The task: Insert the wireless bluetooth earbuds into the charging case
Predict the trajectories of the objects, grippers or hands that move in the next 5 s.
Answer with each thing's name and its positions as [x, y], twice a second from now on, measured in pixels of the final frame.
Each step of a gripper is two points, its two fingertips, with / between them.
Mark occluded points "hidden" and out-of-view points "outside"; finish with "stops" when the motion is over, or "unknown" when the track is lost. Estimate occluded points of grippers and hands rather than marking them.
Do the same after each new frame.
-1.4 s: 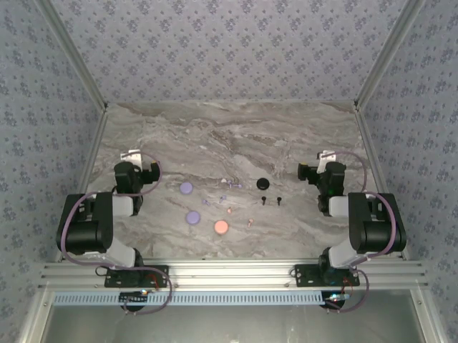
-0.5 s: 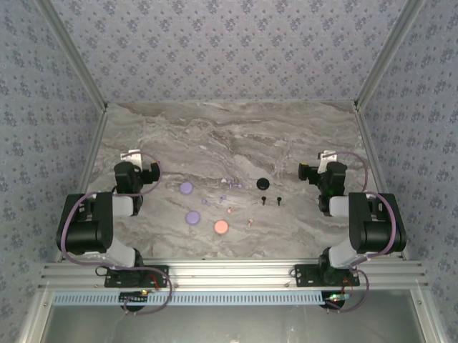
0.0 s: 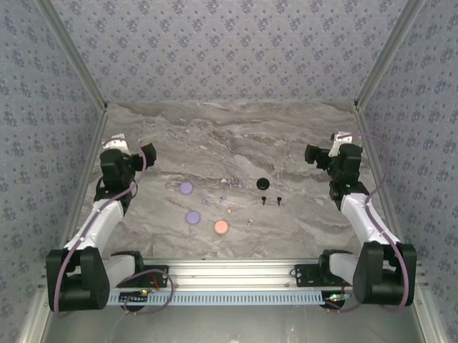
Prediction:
black charging case: [263, 184] hidden hidden hidden hidden [263, 162] [261, 159] [260, 157] [259, 156] [257, 156] [253, 157]
robot's left gripper: [124, 152]/[148, 145] [180, 168]/[198, 160] [185, 166]/[204, 159] [184, 166]/[203, 159] [184, 166]/[203, 159] [195, 157]/[211, 152] [225, 151]/[237, 152] [247, 156]/[256, 158] [257, 160]/[262, 162] [258, 161]/[260, 162] [241, 155]/[243, 157]
robot's right gripper: [311, 146]/[337, 149] [265, 184]/[288, 181] [256, 186]/[274, 181] [256, 188]/[270, 183] [258, 187]/[269, 183] [260, 167]/[270, 160] [257, 163]/[267, 152] [256, 163]/[265, 152] [255, 164]/[264, 152] [253, 167]/[268, 148] [260, 171]/[276, 149]

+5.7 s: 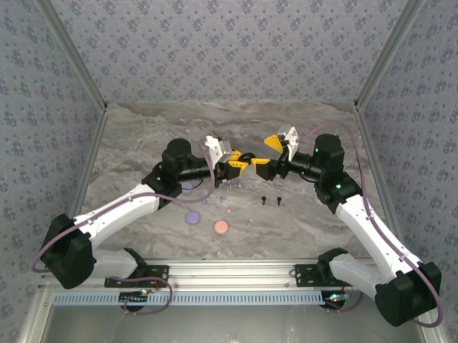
black charging case: [246, 158] [245, 159] [243, 159] [240, 160] [237, 160] [235, 160] [235, 161] [235, 160] [239, 159] stops
black earbud: [279, 201] [279, 201] [279, 201] [279, 201] [279, 201] [279, 201] [278, 197] [277, 189] hidden hidden hidden
robot's left gripper: [246, 160]/[247, 164] [246, 160]/[247, 164] [240, 165]/[241, 169] [237, 164]/[238, 168] [235, 164]/[236, 168] [233, 164]/[235, 168] [233, 165]/[235, 169] [234, 165]/[236, 169] [238, 164]/[240, 167] stops
robot's right gripper: [252, 160]/[265, 142] [252, 150]/[266, 133] [270, 145]/[287, 134] [278, 176]/[296, 177] [276, 197]/[290, 197] [274, 199]/[284, 198] [277, 199]/[283, 198] [276, 188]/[281, 187] [273, 148]/[278, 148] [254, 147]/[260, 146] [246, 152]/[252, 151]

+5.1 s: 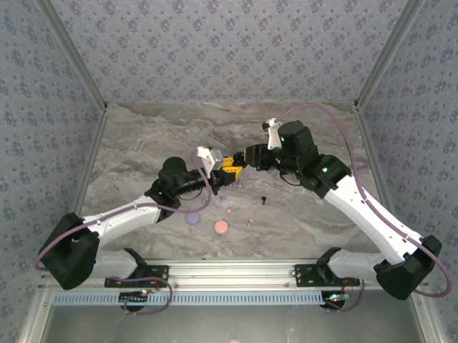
black charging case: [240, 159] [240, 159] [239, 159] [238, 159] [239, 155] [239, 152] stops
robot's left gripper: [239, 164]/[241, 167] [239, 164]/[241, 167] [240, 164]/[241, 168] [240, 164]/[241, 168] [239, 160]/[241, 163] [239, 156]/[241, 160] stops
robot's right gripper: [246, 152]/[251, 152] [245, 154]/[250, 153] [243, 156]/[249, 155] [239, 159]/[250, 157] [249, 148]/[264, 146] [251, 139]/[263, 138] [245, 141]/[256, 141] [243, 143]/[254, 143] [240, 147]/[251, 146] [251, 139]/[262, 139] [249, 140]/[260, 141]

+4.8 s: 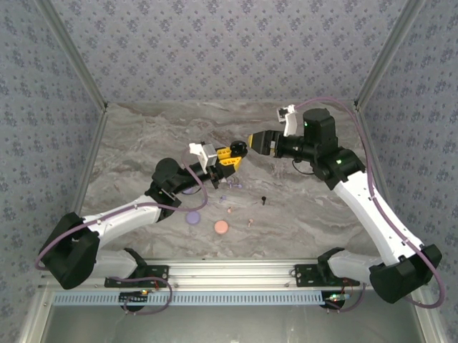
black charging case: [238, 149] [238, 149] [238, 149] [231, 151] [223, 153] [220, 154] [220, 154] [220, 154] [224, 155] [229, 156] [234, 158]
robot's left gripper: [238, 153]/[240, 157] [238, 153]/[240, 157] [238, 153]/[240, 157] [224, 157]/[227, 161] [220, 157]/[223, 161] [221, 158]/[223, 161] [221, 158]/[223, 162] [221, 158]/[223, 162] [222, 158]/[224, 161] [230, 161]/[232, 164] [235, 163]/[237, 166]
robot's right gripper: [249, 139]/[260, 140] [246, 143]/[257, 144] [248, 145]/[259, 145] [259, 168]/[273, 168] [258, 196]/[270, 195] [259, 200]/[268, 199] [260, 199]/[268, 198] [262, 199]/[267, 198] [262, 181]/[266, 180] [262, 155]/[267, 152] [243, 153]/[247, 149]

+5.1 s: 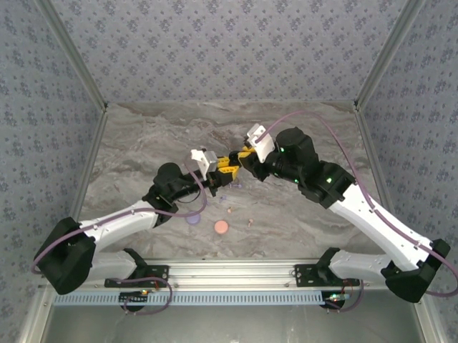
robot's left gripper: [236, 163]/[238, 167] [237, 163]/[239, 166] [237, 163]/[239, 166] [237, 163]/[239, 166] [237, 163]/[239, 166] [237, 162]/[239, 166] [237, 159]/[239, 162] [240, 159]/[241, 163] [242, 159]/[243, 163] [242, 159]/[243, 163] [230, 152]/[232, 154]
robot's right gripper: [241, 154]/[244, 150] [237, 154]/[241, 149] [234, 156]/[238, 151] [234, 156]/[238, 151] [234, 156]/[238, 152] [230, 158]/[241, 146] [247, 143]/[264, 131] [230, 162]/[241, 150] [233, 165]/[242, 152] [242, 159]/[257, 145] [274, 151]/[297, 149]

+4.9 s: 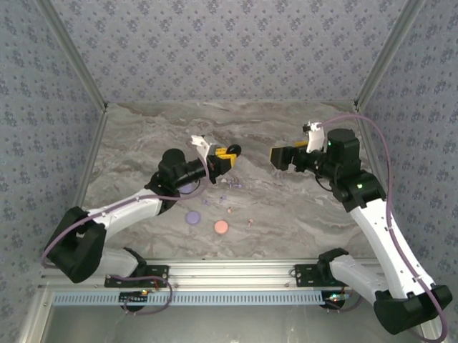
black charging case: [233, 151] [225, 149] [225, 159] hidden [223, 159] stops
robot's left gripper: [232, 153]/[235, 155] [223, 153]/[226, 153] [224, 161]/[226, 161] [222, 163]/[228, 161] [208, 157]/[218, 156] [188, 146]/[203, 145] [164, 152]/[184, 148] [160, 155]/[181, 150] [159, 155]/[181, 151] [165, 160]/[185, 156] [189, 157]/[202, 160]
robot's right gripper: [272, 150]/[295, 145] [276, 150]/[299, 150] [277, 152]/[301, 153] [278, 154]/[301, 155] [277, 160]/[300, 160] [243, 198]/[264, 190] [219, 231]/[232, 212] [219, 236]/[226, 219] [221, 235]/[226, 223] [222, 217]/[227, 207] [231, 174]/[238, 163]

